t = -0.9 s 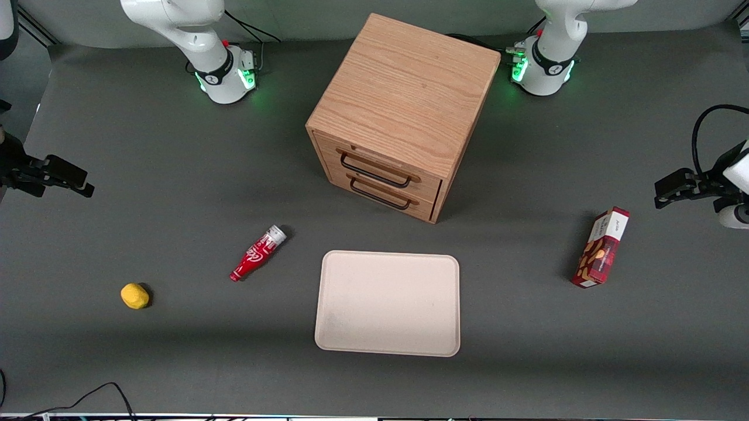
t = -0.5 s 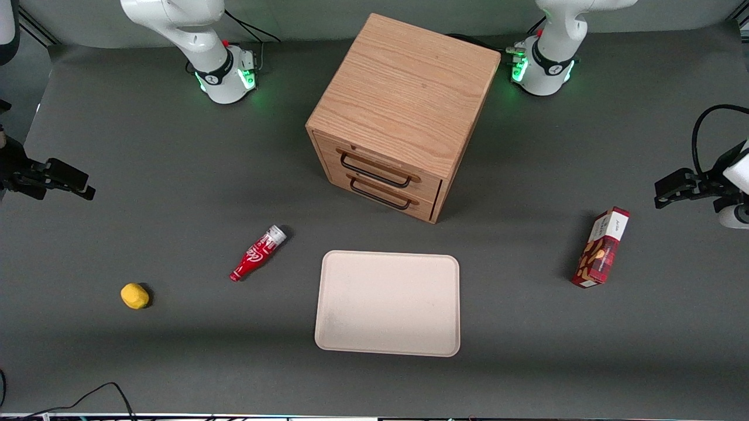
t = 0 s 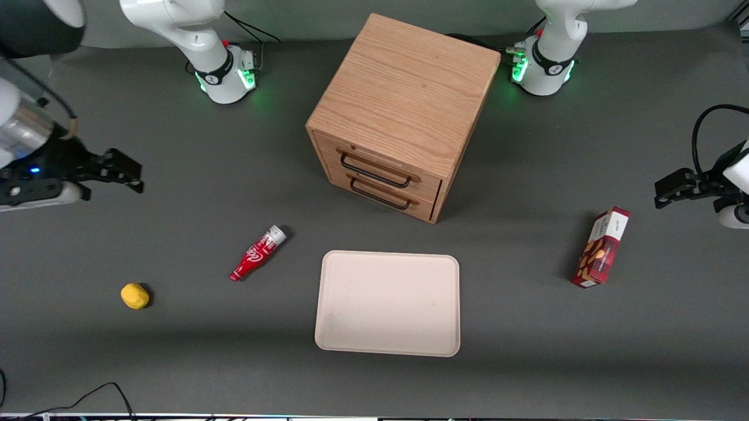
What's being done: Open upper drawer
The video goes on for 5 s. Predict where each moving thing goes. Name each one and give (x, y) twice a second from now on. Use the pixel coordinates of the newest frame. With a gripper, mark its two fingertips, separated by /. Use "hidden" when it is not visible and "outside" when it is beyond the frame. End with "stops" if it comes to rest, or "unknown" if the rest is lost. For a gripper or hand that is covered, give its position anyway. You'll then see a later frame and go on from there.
wooden upper drawer with black handle: (394, 129) (394, 129) (394, 129) (394, 129) (394, 129) (394, 129) (394, 129) (387, 144) (379, 159) (365, 186) (356, 203)
gripper: (90, 196)/(139, 190) (191, 195)/(237, 176) (285, 195)/(316, 162) (339, 193)/(360, 157) (354, 199)/(371, 164) (357, 207)/(372, 172) (361, 211)/(375, 176) (355, 227)/(369, 193) (345, 246)/(360, 212) (323, 281)/(342, 246) (302, 302)/(323, 267)

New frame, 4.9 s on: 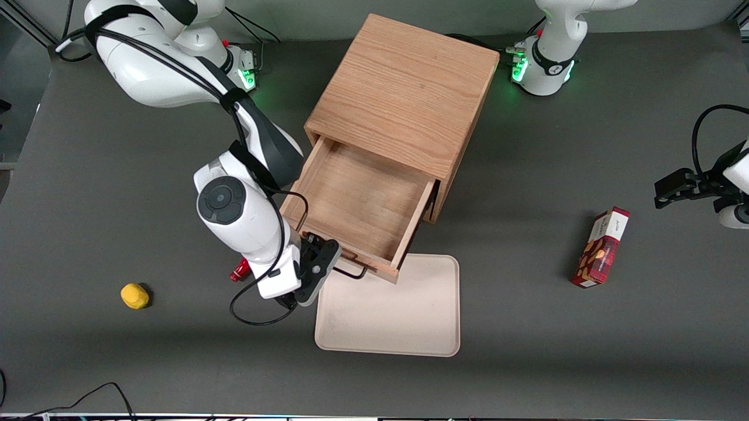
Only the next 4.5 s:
gripper: (304, 300)/(325, 265) (297, 308)/(319, 273) (298, 306)/(322, 272) (301, 293)/(329, 263) (264, 274)/(301, 249) (127, 244)/(175, 228) (40, 201)/(91, 200) (7, 169)/(58, 171) (5, 172)/(57, 171) (13, 174)/(65, 172)

